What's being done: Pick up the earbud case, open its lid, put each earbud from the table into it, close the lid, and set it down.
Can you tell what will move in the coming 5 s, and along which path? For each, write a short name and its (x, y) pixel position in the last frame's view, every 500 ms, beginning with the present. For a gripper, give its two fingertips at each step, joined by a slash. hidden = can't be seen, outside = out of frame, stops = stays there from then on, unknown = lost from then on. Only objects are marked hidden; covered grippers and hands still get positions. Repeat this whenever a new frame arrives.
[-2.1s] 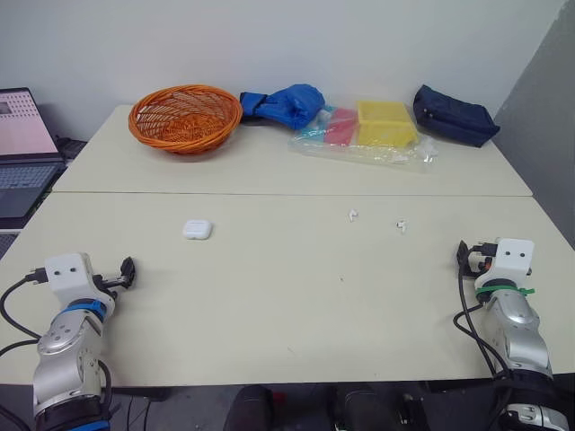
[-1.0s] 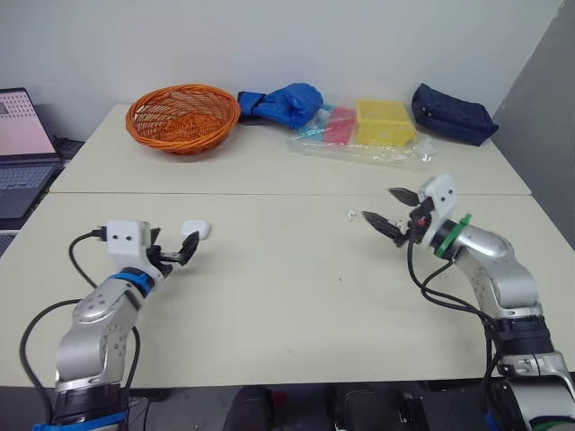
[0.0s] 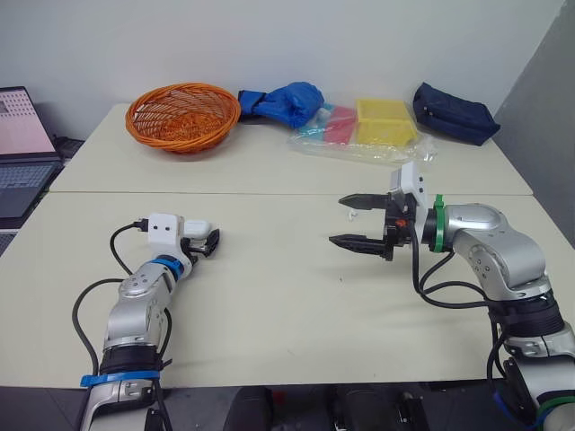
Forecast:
white earbud case: (197, 230) (218, 191) (253, 181) (298, 190) (299, 186) (302, 177) (293, 198) (288, 211) (287, 211) (290, 205) (290, 203)
left gripper: (182, 228)/(217, 230) (206, 177)/(233, 196) (248, 163)/(259, 192) (302, 172)/(293, 209) (300, 169)/(295, 208) (289, 163)/(292, 212) (289, 177)/(285, 218) (290, 186)/(281, 221) (293, 187)/(283, 219) (289, 193)/(287, 213) (288, 193)/(289, 212)
right gripper: (329, 238)/(338, 201) (322, 223)/(333, 191) (302, 213)/(316, 187) (271, 208)/(291, 187) (283, 199)/(293, 186) (285, 191)/(296, 181) (283, 211)/(293, 197) (281, 223)/(291, 207) (280, 223)/(290, 207) (282, 217)/(292, 202) (281, 221)/(299, 194)

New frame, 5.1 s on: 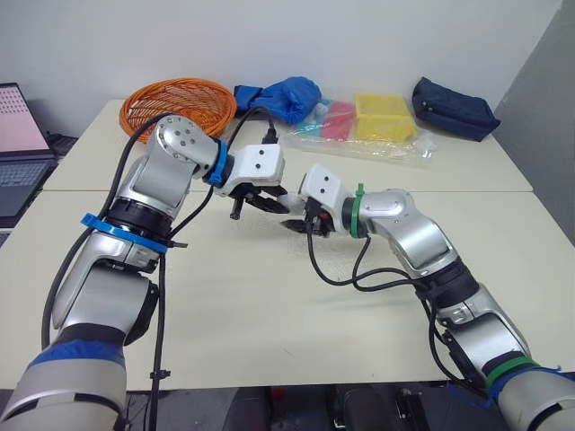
white earbud case: (290, 203) (282, 203) (289, 203) (299, 204) (272, 191) (244, 179) (222, 167) (224, 162) (223, 171) (225, 190) (227, 187)
white earbud: hidden (352, 215) hidden hidden hidden hidden (351, 215) (347, 219) (368, 229) (463, 271) (493, 285)
left gripper: (287, 193)/(289, 212) (276, 200)/(284, 213) (281, 202)/(292, 214) (290, 204)/(303, 216) (264, 194)/(278, 204) (238, 185)/(253, 191) (217, 175)/(234, 179) (217, 170)/(235, 174) (217, 178)/(235, 182) (220, 197)/(237, 200) (222, 194)/(239, 197)
right gripper: (280, 223)/(300, 193) (308, 214)/(323, 177) (306, 212)/(319, 172) (297, 211)/(308, 171) (313, 214)/(329, 186) (329, 217)/(351, 202) (342, 219)/(365, 215) (344, 221)/(353, 217) (365, 233)/(369, 227) (460, 275)/(462, 267) (492, 289)/(492, 281)

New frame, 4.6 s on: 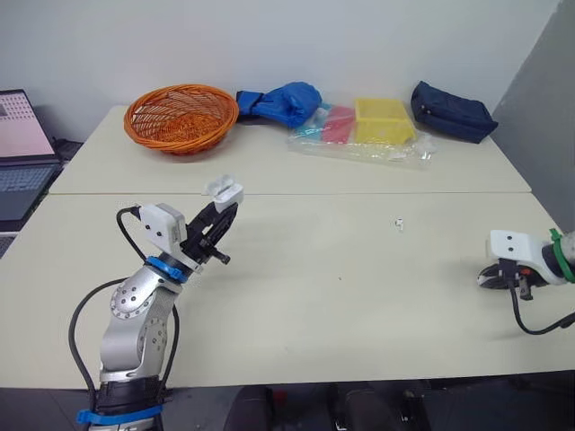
white earbud case: (226, 194) (227, 185) (227, 185) (227, 185) (227, 185) (228, 185) (230, 185) (247, 181) (267, 174) (265, 168) (266, 169)
white earbud: (482, 279) (496, 286) hidden hidden hidden hidden (402, 250) (351, 199) (280, 138) (266, 162) (263, 163)
left gripper: (220, 200)/(237, 204) (222, 192)/(240, 196) (222, 192)/(240, 196) (221, 192)/(239, 196) (221, 192)/(239, 197) (223, 192)/(241, 196) (225, 192)/(242, 196) (241, 188)/(258, 192) (261, 182)/(278, 187) stops
right gripper: (479, 284)/(481, 275) (495, 291)/(495, 282) (497, 291)/(496, 282) (498, 290)/(496, 281) (492, 287)/(490, 278) (454, 274)/(453, 264) (417, 261)/(417, 250) (348, 204)/(352, 195) (273, 140)/(281, 136) (259, 164)/(269, 160) (256, 164)/(268, 160)

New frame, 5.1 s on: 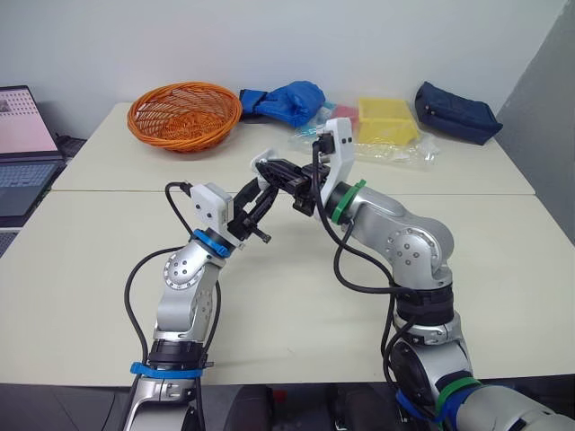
white earbud case: (266, 169) (264, 170) (263, 172) (261, 172) (260, 172) (258, 172) (257, 177) (260, 188) stops
white earbud: (262, 163) (261, 168) (259, 172) (257, 175) (256, 175) (255, 175) (254, 180) (256, 190) stops
white earbud: hidden hidden hidden (402, 225) (402, 225) (402, 225) (396, 240) (478, 274) (510, 287) stops
left gripper: (260, 178)/(278, 185) (257, 178)/(276, 185) (255, 179)/(274, 184) (253, 180)/(272, 184) (252, 180)/(271, 184) (250, 180)/(269, 183) (249, 185)/(268, 189) (252, 195)/(270, 199) stops
right gripper: (256, 164)/(268, 160) (297, 163)/(313, 156) (338, 162)/(357, 152) (369, 170)/(390, 158) (381, 195)/(397, 185) (392, 219)/(404, 213) (390, 244)/(397, 238) (473, 279)/(474, 269) (507, 293)/(505, 282) (499, 295)/(496, 279) (497, 296)/(492, 277)

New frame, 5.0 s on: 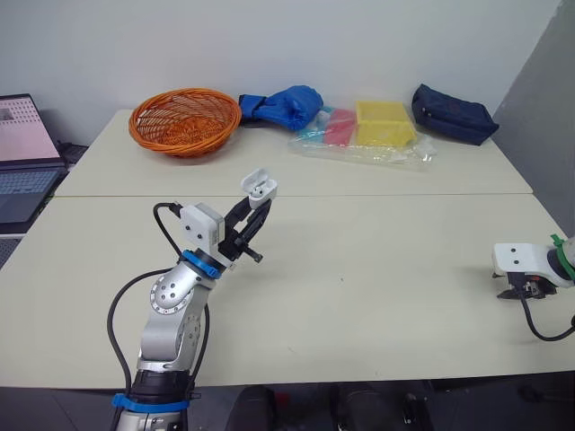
white earbud case: (260, 188) (261, 189) (261, 189) (261, 186) (279, 180) (288, 177) (291, 179) stops
white earbud: (257, 190) (258, 191) (258, 191) (258, 188) (276, 182) (285, 180) stops
white earbud: (509, 288) (511, 296) (509, 293) (428, 266) (336, 186) (297, 162) (303, 168) (304, 170) stops
left gripper: (252, 196)/(271, 199) (253, 196)/(272, 200) (253, 196)/(272, 200) (252, 193)/(271, 197) (271, 187)/(290, 192) (279, 185)/(298, 191) stops
right gripper: (497, 296)/(492, 277) (509, 306)/(503, 286) (508, 300)/(505, 287) (427, 271)/(429, 260) (330, 190)/(337, 181) (289, 165)/(298, 155) (288, 173)/(302, 157) (303, 171)/(313, 159) (322, 166)/(325, 162) (309, 174)/(313, 170) (315, 175)/(319, 171)

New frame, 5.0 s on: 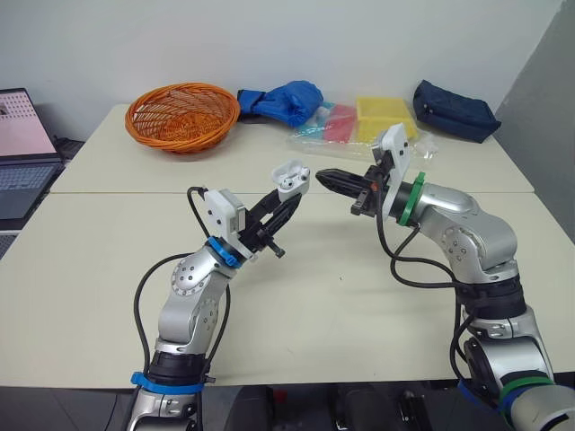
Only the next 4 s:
white earbud case: (291, 181) (292, 181) (293, 180) (292, 180) (292, 180) (299, 185) (306, 189) (311, 198) (304, 216)
white earbud: (287, 183) (289, 183) (289, 183) (290, 183) (291, 183) (297, 187) (302, 191) hidden hidden
white earbud: (304, 173) (305, 173) (305, 174) (303, 175) (302, 178) (308, 182) (315, 187) hidden hidden
left gripper: (281, 189)/(301, 193) (282, 189)/(302, 193) (283, 189)/(303, 193) (283, 189)/(303, 193) (284, 189)/(304, 194) (290, 192)/(309, 199) (297, 195)/(313, 204) (301, 199)/(318, 209) (295, 217)/(309, 224)
right gripper: (315, 175)/(319, 171) (319, 178)/(323, 174) (305, 180)/(310, 175) (304, 181)/(309, 176) (303, 180)/(307, 175) (299, 173)/(303, 168) (295, 165)/(299, 160) (300, 177)/(304, 172) (324, 213)/(331, 187)

